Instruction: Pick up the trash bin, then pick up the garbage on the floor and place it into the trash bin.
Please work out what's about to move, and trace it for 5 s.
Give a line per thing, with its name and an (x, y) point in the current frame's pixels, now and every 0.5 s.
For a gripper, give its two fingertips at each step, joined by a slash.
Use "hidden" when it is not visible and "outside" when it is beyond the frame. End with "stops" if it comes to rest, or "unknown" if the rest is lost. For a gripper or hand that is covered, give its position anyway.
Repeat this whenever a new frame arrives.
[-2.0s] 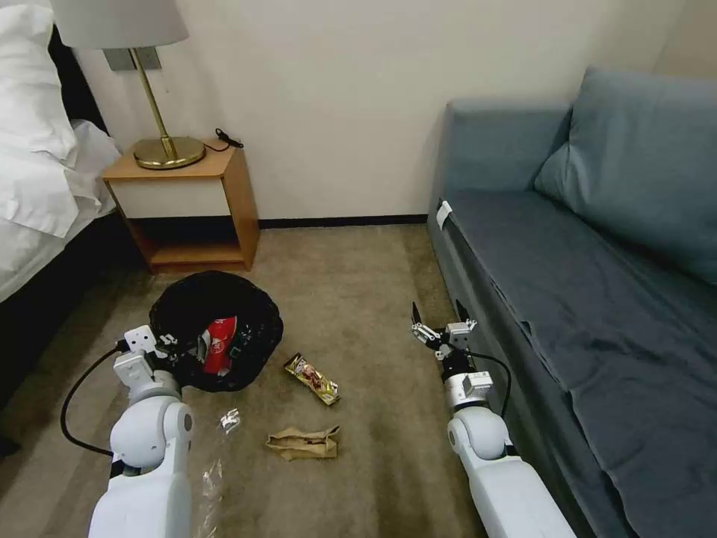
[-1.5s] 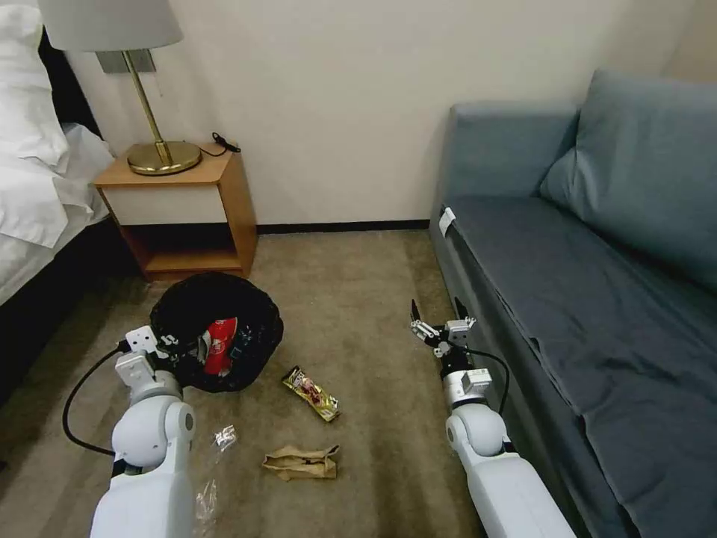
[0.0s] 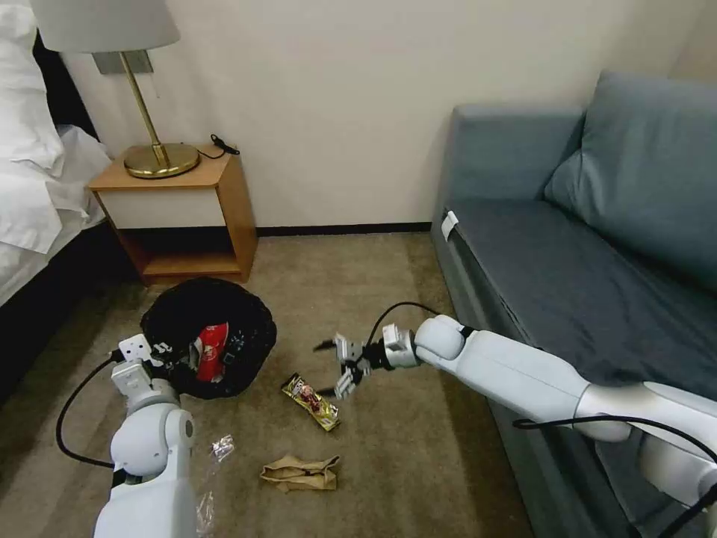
trash bin with black liner: (210, 337) (210, 342) (209, 345) (207, 350) (205, 352) (205, 350) (207, 347) stops
crumpled brown paper bag: (301, 474) (301, 474) (301, 474) (301, 474) (300, 475) (300, 475) (302, 474) (297, 423) (287, 339) (275, 278) (255, 308)
robot's left gripper: (154, 339)/(155, 338) (152, 344)/(153, 344) (151, 349)/(153, 348) (151, 351)/(152, 350) (147, 355)/(148, 354) (147, 353)/(148, 353) (149, 351)/(150, 350) (149, 349)/(151, 349) (148, 348)/(150, 347) (150, 348)/(152, 348) (153, 344)/(154, 344)
robot's right gripper: (316, 328)/(311, 371) (297, 412)/(307, 454) (297, 447)/(307, 489) (295, 457)/(303, 498) (297, 464)/(303, 505) (300, 469)/(303, 491) (306, 473)/(306, 473) (302, 442)/(302, 443) (308, 330)/(308, 330) (272, 272)/(272, 272) (202, 288)/(202, 289)

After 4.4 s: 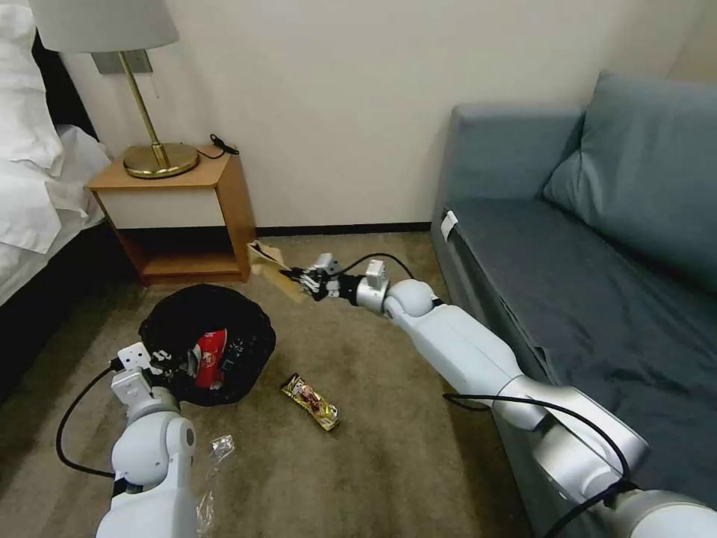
crumpled brown paper bag: (279, 272) (259, 302) (239, 331) (218, 361) stops
robot's right gripper: (287, 273)/(287, 273) (218, 280)/(218, 280) (196, 311)/(196, 311) (205, 300)/(194, 319) (220, 259)/(194, 298) (291, 222)/(262, 250) (322, 289)/(303, 318) (312, 348)/(299, 382) (306, 371)/(294, 406) (308, 377)/(294, 412) (318, 379)/(302, 411)

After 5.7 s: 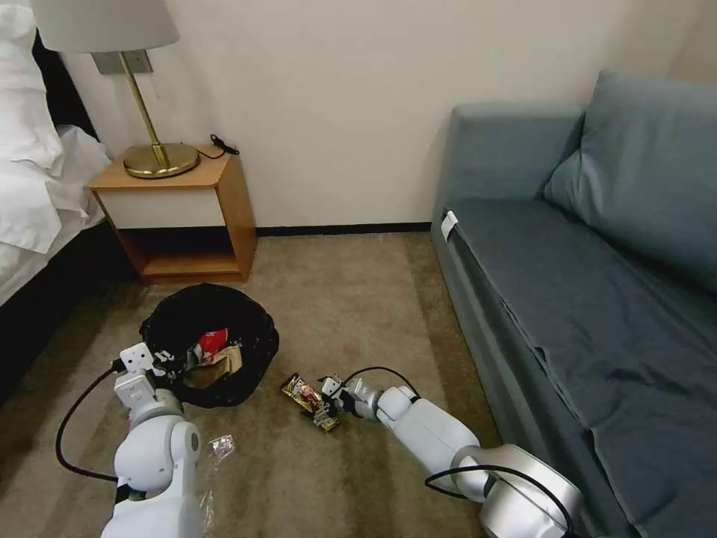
gold snack wrapper: (311, 402) (311, 402) (310, 403) (308, 404) (308, 383) (307, 356) (283, 295) (260, 233) (197, 272) (203, 321) (201, 346)
robot's right gripper: (318, 380)/(302, 412) (328, 388)/(310, 418) (331, 399)/(315, 430) (327, 404)/(317, 421) (322, 411)/(322, 412) (318, 380)/(318, 381) (325, 294)/(325, 294) (266, 257)/(266, 257) (215, 298)/(215, 298) (224, 342)/(224, 343) (231, 337)/(216, 359)

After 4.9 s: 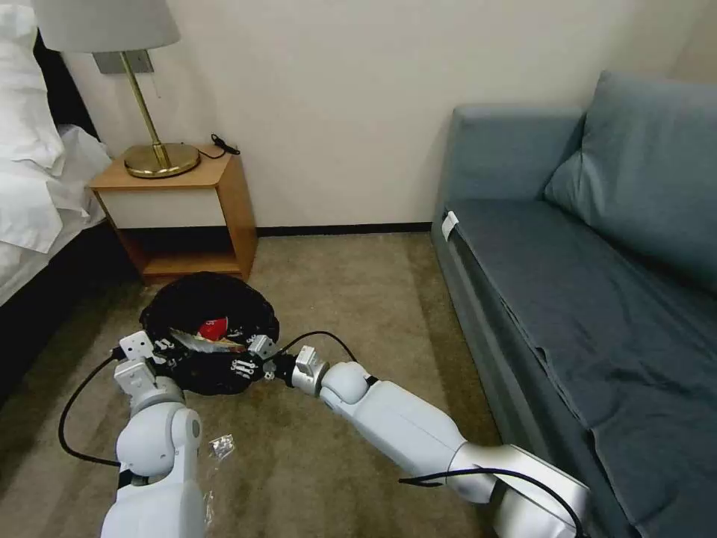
crumpled brown paper bag: (215, 353) hidden (213, 356) (216, 352) (235, 346) (243, 337) (238, 334) (233, 331) stops
gold snack wrapper: (202, 343) (198, 356) (199, 363) (202, 359) (220, 356) (232, 351) hidden hidden hidden hidden hidden
robot's left gripper: (151, 336)/(152, 335) (150, 336)/(152, 336) (148, 339)/(149, 338) (149, 337)/(150, 336) (177, 345)/(178, 344) (175, 349)/(176, 349) (177, 355)/(178, 354) (167, 364)/(183, 345) (150, 360)/(183, 328) (160, 317)/(205, 301) (194, 319)/(239, 316)
robot's right gripper: (229, 340)/(217, 356) (238, 307)/(210, 342) (307, 220)/(271, 242) (381, 238)/(346, 250) (395, 257)/(360, 267) (404, 272)/(370, 282) (408, 277)/(374, 287) (405, 281)/(371, 291) (401, 287)/(367, 299) (425, 286)/(388, 293) (452, 297)/(411, 298)

